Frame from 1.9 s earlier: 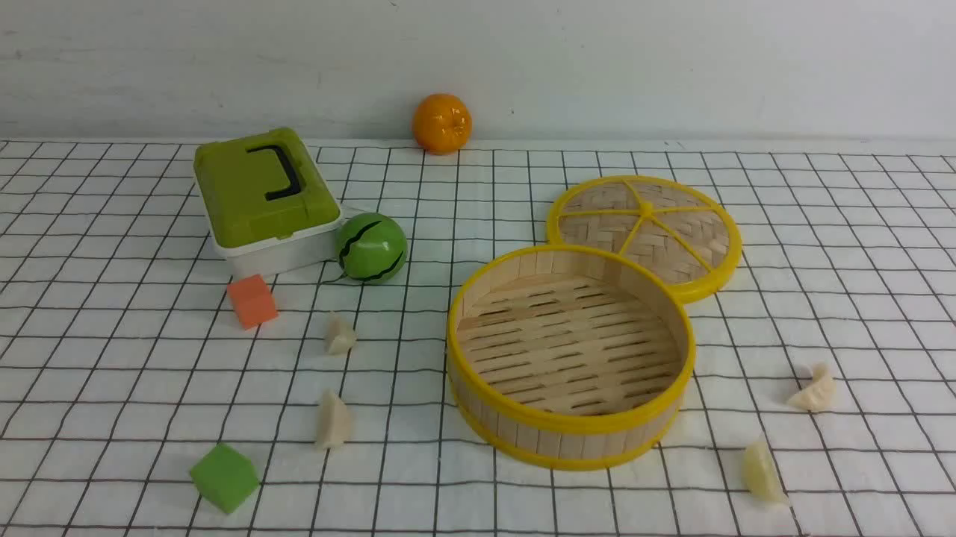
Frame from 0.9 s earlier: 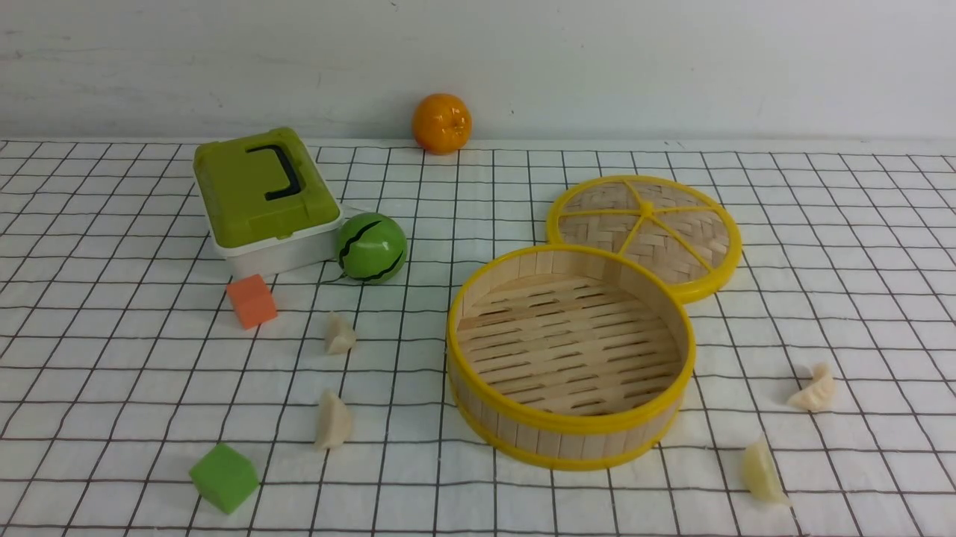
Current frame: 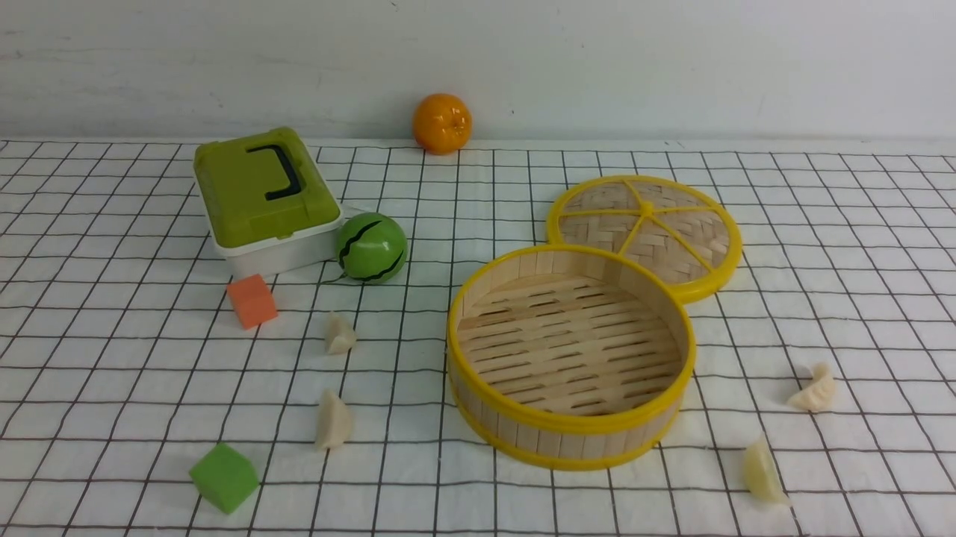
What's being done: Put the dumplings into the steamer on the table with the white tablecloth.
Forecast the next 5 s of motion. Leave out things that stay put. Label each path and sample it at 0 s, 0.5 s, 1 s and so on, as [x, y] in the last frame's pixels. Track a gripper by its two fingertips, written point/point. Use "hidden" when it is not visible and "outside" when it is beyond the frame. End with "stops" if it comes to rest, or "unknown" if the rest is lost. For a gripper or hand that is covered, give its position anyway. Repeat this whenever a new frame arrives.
small white dumpling: [341, 334] [341, 334] [341, 334] [341, 334] [341, 334] [341, 334] [341, 334] [341, 334] [341, 334] [341, 334] [361, 248]
robot's left gripper: outside outside outside outside/[34, 512] [61, 535]/[35, 505] [23, 424]/[29, 422] [117, 434]/[117, 434] [239, 328]/[285, 330] [299, 312]/[362, 311] [316, 345]/[367, 340] [358, 255]/[387, 254]
robot's right gripper: outside outside outside outside outside outside [849, 420]/[849, 420] [790, 524]/[791, 523] [790, 525]/[792, 522] [795, 523]/[799, 519] [790, 509]/[794, 503]

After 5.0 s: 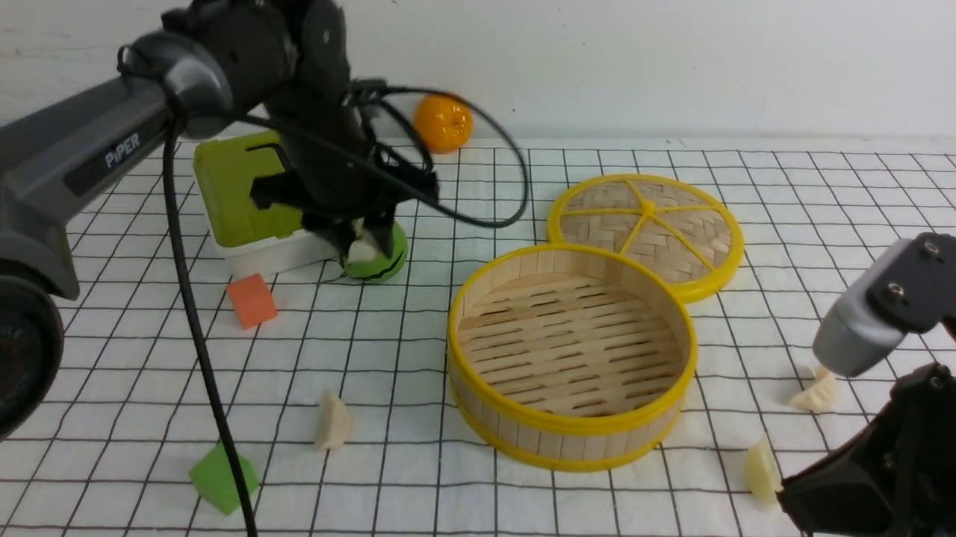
small white dumpling: [361, 248] hidden hidden hidden hidden [584, 313] stops
white dumpling: [332, 421] [332, 421] [332, 421] [332, 421] [332, 421] [332, 421] [331, 422] [353, 400] [457, 301] hidden [529, 319]
robot's left gripper: [358, 255]/[387, 254] [594, 282]/[623, 287] [577, 319]/[605, 323] [538, 230]/[593, 242] [331, 255]/[397, 268] [291, 406]/[351, 410] [301, 416]/[355, 415] [318, 432]/[347, 431] [472, 291]/[504, 294] [513, 332]/[539, 335] [499, 299]/[550, 304]
robot's right gripper: [790, 509]/[794, 503] outside outside outside [882, 511]/[892, 496] [877, 506]/[888, 491] outside outside outside outside outside/[949, 529]

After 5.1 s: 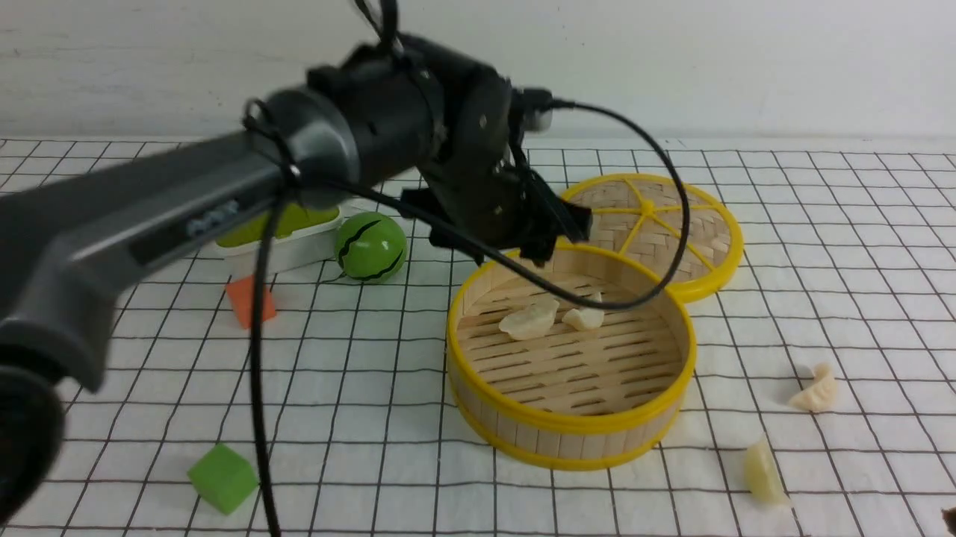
pale yellow-green dumpling: [763, 471] [763, 471] [763, 471] [763, 471] [745, 395] [571, 355] [548, 365] stops
cream pleated dumpling: [814, 391] [814, 391] [814, 391] hidden [814, 391] [814, 391] [814, 391] [814, 391] [814, 391] [814, 388] [800, 376]
robot's left gripper: [491, 256]/[545, 263] [292, 217]/[329, 228] outside outside outside outside outside outside outside outside outside
robot's right gripper: [952, 536]/outside [896, 474]/[933, 456] [793, 442]/[832, 433] [729, 479]/[781, 465] [721, 412]/[749, 404] [534, 365]/[561, 357] [516, 369]/[567, 358] [677, 310]/[739, 283] [815, 369]/[881, 382] [788, 383]/[843, 402] [785, 351]/[808, 355]

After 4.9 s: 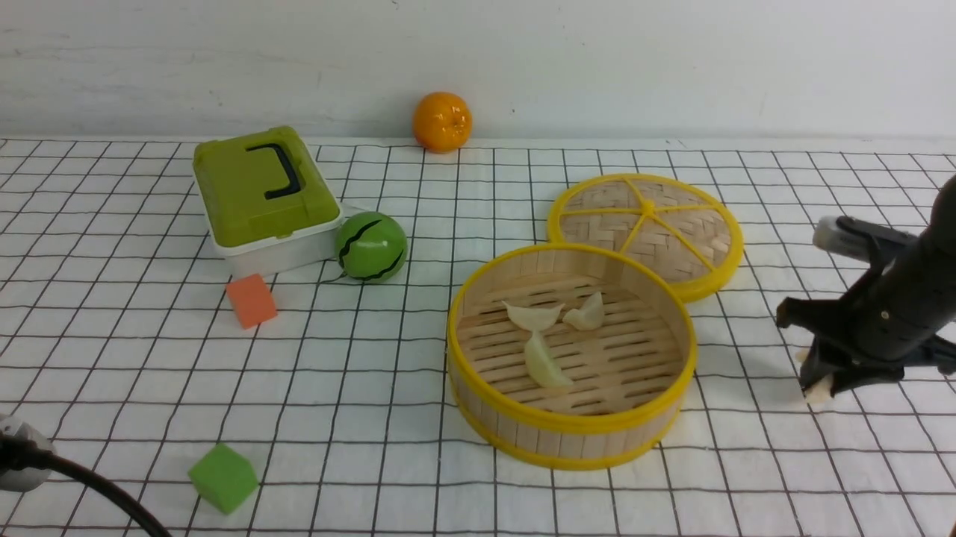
cream pleated dumpling: [816, 377] [739, 371] [662, 365] [600, 359] stops
robot's right gripper: [800, 375]/[823, 382] [612, 318]/[634, 314] [591, 367]/[619, 359] [616, 280]/[667, 266] [793, 281]/[803, 278] [876, 350]/[879, 349] [896, 319]/[896, 319] outside outside outside outside

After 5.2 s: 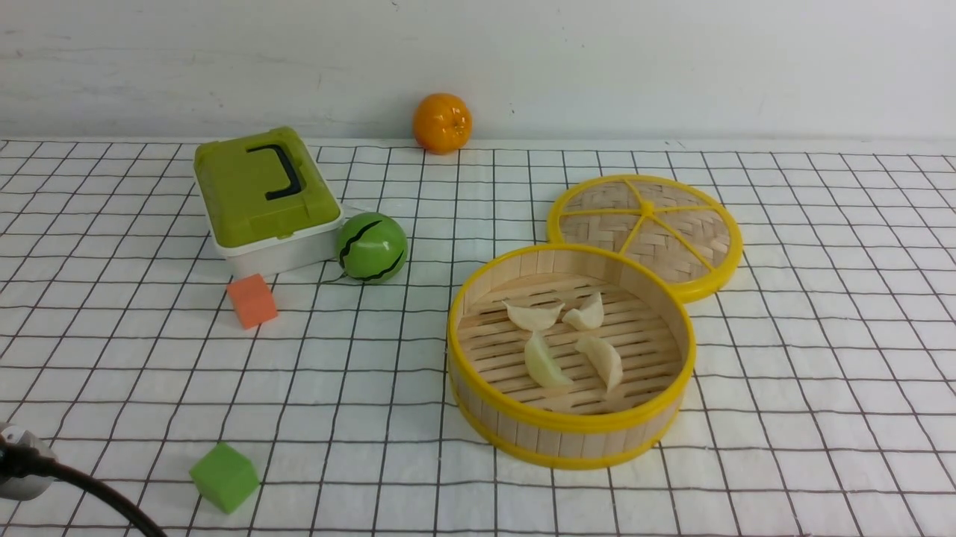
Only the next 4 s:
robot's left gripper: outside outside [5, 479]/[5, 479] outside outside outside stops

